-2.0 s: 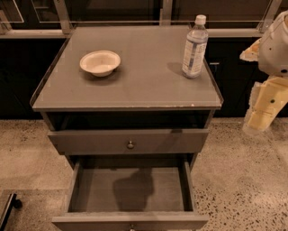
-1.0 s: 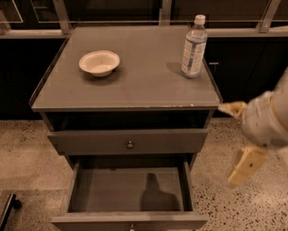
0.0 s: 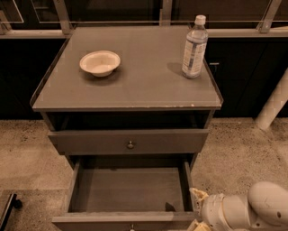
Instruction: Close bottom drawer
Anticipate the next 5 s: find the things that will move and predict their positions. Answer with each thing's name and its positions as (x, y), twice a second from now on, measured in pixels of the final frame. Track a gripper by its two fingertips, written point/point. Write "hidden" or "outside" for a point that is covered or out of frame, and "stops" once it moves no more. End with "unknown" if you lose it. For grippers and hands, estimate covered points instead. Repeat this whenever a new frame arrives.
grey drawer with metal knob: (131, 192) (131, 192) (131, 192) (131, 192) (131, 192) (131, 192) (131, 192) (131, 192) (131, 189) (131, 185) (131, 181)
white robot gripper with yellow fingers: (190, 190)/(183, 229) (184, 195)/(174, 227) (178, 207)/(177, 213) (178, 208)/(178, 212) (178, 209)/(178, 212) (182, 214)/(182, 217) (183, 217)/(183, 220) (181, 222)/(181, 225) (180, 221)/(180, 224) (179, 217)/(179, 220) (178, 213)/(178, 217)

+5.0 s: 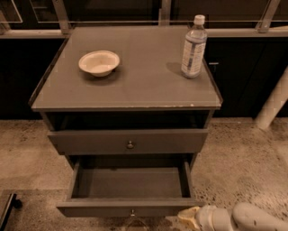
grey drawer with metal knob: (131, 181) (131, 176) (131, 170) (132, 166) (132, 164) (132, 161) (132, 159) (132, 157) (132, 154) (132, 151) (132, 151)
white robot gripper with yellow fingers: (178, 213)/(178, 217) (179, 212)/(179, 215) (182, 200)/(182, 203) (184, 192)/(184, 195) (184, 186)/(184, 189) (184, 183)/(184, 185) (183, 179)/(183, 181) (183, 176)/(183, 178) (183, 173)/(183, 176) (182, 169)/(182, 171) (184, 169)/(183, 171)

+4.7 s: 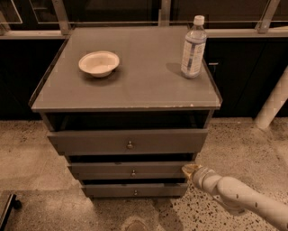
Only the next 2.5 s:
white robot gripper with yellow fingers: (182, 167)/(182, 170) (185, 169)/(184, 172) (187, 171)/(187, 174) (190, 172)/(187, 176) (195, 169)/(184, 178) (198, 167)/(182, 180)

